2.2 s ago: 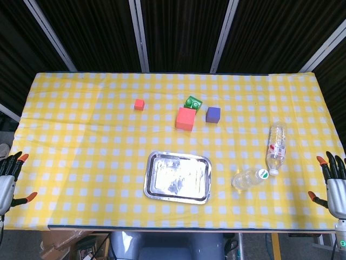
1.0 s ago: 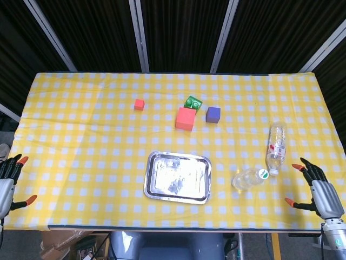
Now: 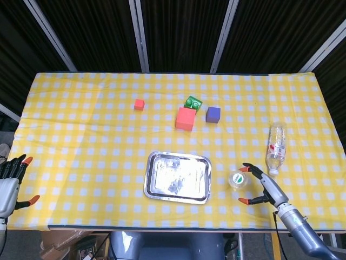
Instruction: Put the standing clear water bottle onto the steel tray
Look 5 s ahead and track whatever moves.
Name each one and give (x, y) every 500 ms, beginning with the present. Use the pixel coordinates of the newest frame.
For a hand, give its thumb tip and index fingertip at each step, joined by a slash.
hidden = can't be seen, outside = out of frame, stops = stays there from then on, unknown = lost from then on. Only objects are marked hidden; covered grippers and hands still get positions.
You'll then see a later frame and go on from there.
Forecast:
clear bottle with green-and-white cap: (238, 179) (243, 174) (230, 175) (212, 178) (209, 166) (217, 155) (212, 179) (224, 167) (231, 169) (232, 176) (257, 166)
right robot hand: (239, 199)/(240, 170) (238, 183)/(242, 163) (225, 183)/(230, 164) (208, 187)/(212, 166) (203, 176)/(207, 153) (211, 167)/(214, 142) (208, 189)/(213, 165) (219, 178)/(222, 152) (225, 180)/(229, 152) (226, 185)/(231, 161) (249, 174)/(254, 153)

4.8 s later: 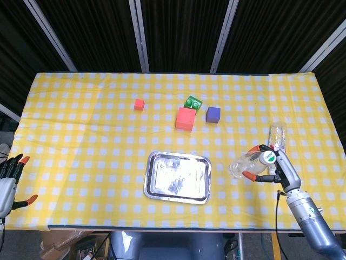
clear bottle with green-and-white cap: (250, 164) (270, 168) (216, 181) (236, 169) (261, 171) (207, 187) (185, 182) (184, 179) (187, 183) (187, 186) (186, 186)
right robot hand: (243, 173)/(248, 152) (263, 177)/(267, 156) (211, 192)/(212, 170) (229, 178)/(234, 157) (254, 180)/(258, 159) (203, 196)/(205, 174) (180, 191)/(184, 171) (179, 188)/(183, 168) (182, 195)/(185, 166) (188, 200)/(192, 162) (244, 196)/(248, 157)

